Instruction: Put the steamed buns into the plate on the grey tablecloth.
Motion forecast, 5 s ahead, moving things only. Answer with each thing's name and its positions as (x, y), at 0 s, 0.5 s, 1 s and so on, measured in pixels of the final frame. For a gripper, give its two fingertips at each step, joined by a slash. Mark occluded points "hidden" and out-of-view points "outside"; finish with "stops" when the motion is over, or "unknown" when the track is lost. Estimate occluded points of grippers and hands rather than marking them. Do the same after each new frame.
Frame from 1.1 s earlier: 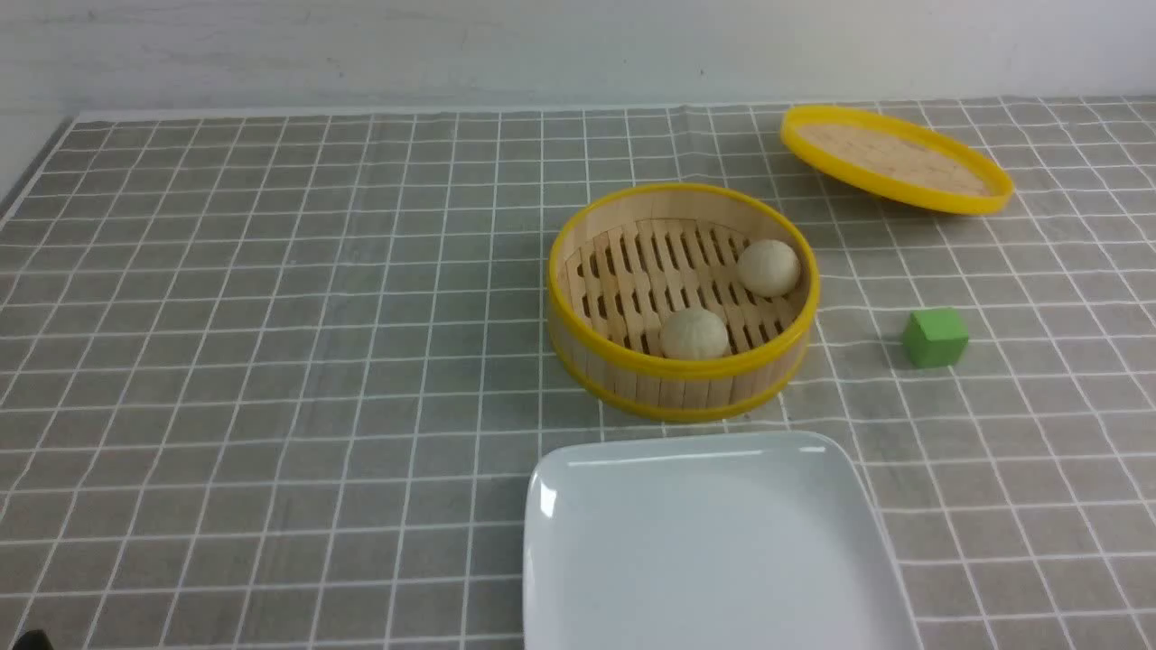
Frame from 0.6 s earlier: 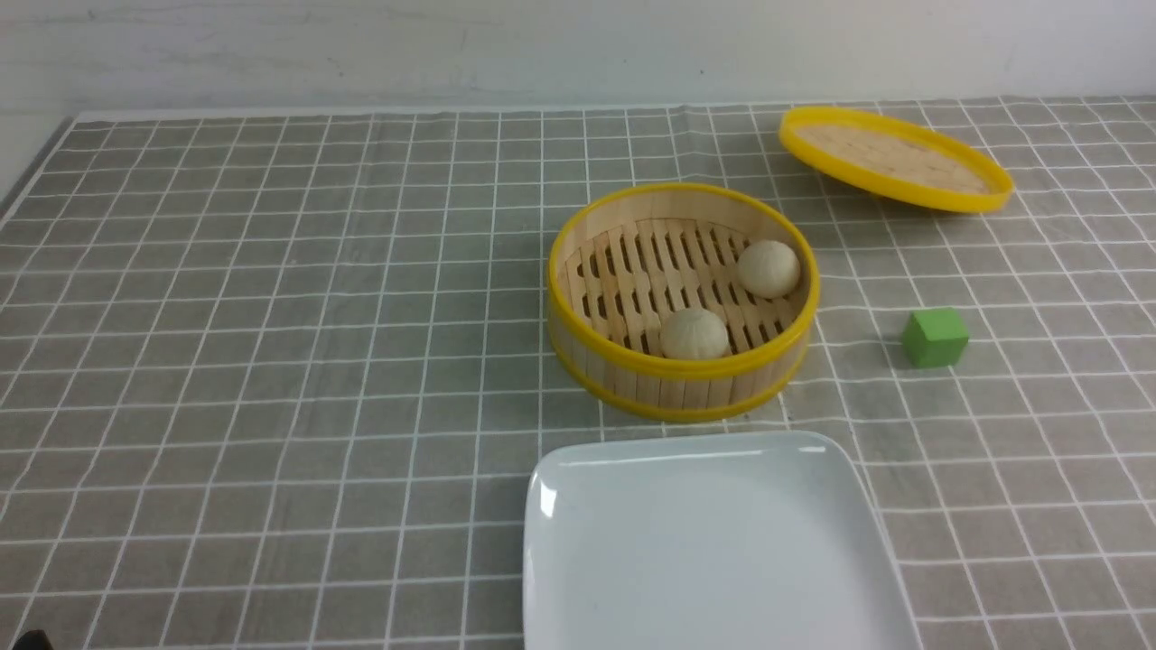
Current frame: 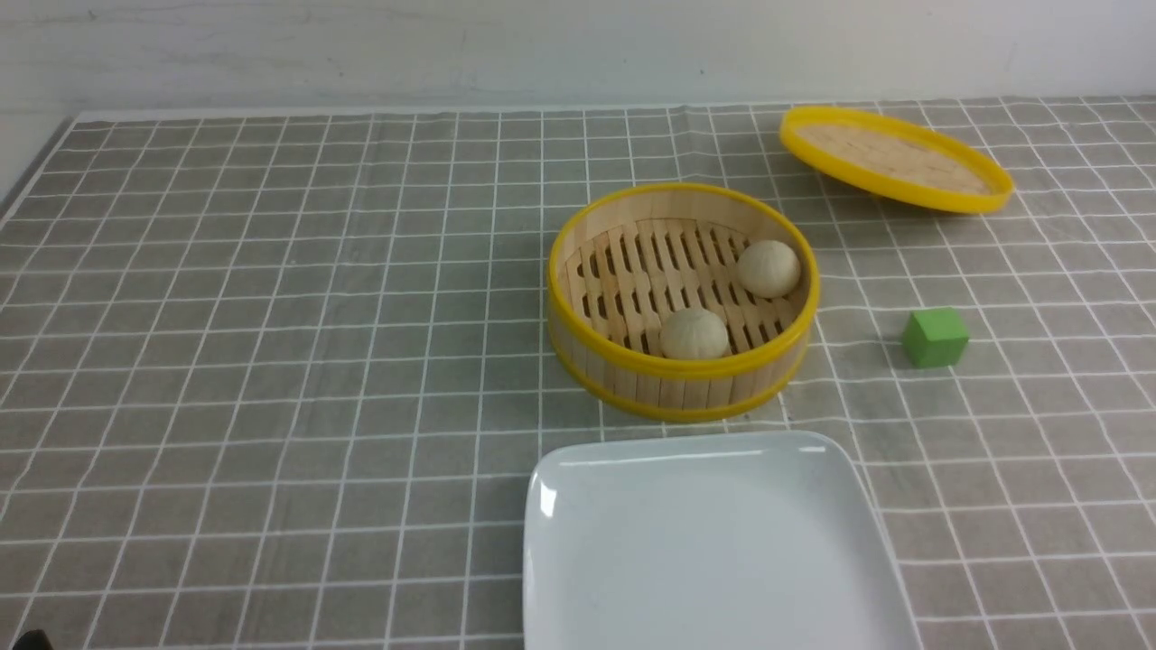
white steamed bun: (768, 267) (768, 267) (768, 267) (768, 267) (768, 267) (775, 266) (798, 230) (811, 397) (803, 633) (794, 646) (792, 648)
white steamed bun: (694, 338) (694, 338) (694, 338) (694, 338) (694, 338) (694, 338) (694, 338) (694, 338) (694, 338) (694, 338) (724, 281)
robot's right gripper: outside outside outside outside (855, 288)/(896, 279) (746, 274)/(778, 259) (808, 204)/(812, 203) (839, 512)/(845, 509) (777, 584)/(836, 535) (668, 317)/(723, 288) (695, 296)/(699, 294)

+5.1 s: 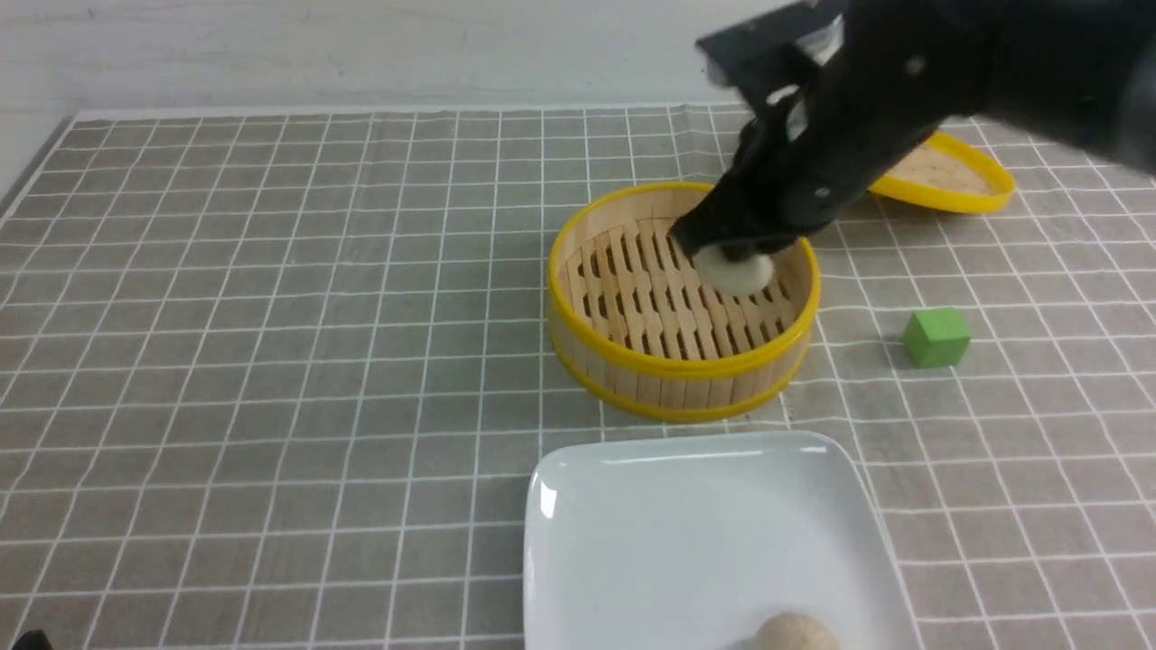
white steamed bun: (735, 260) (807, 424) (782, 558) stops
robot's right gripper: (735, 237)/(740, 234) (801, 501)/(809, 498) (778, 522)/(840, 495) (1150, 421)/(1151, 421) (1111, 507)/(1111, 507) (1116, 497)/(1118, 496) outside outside outside stops

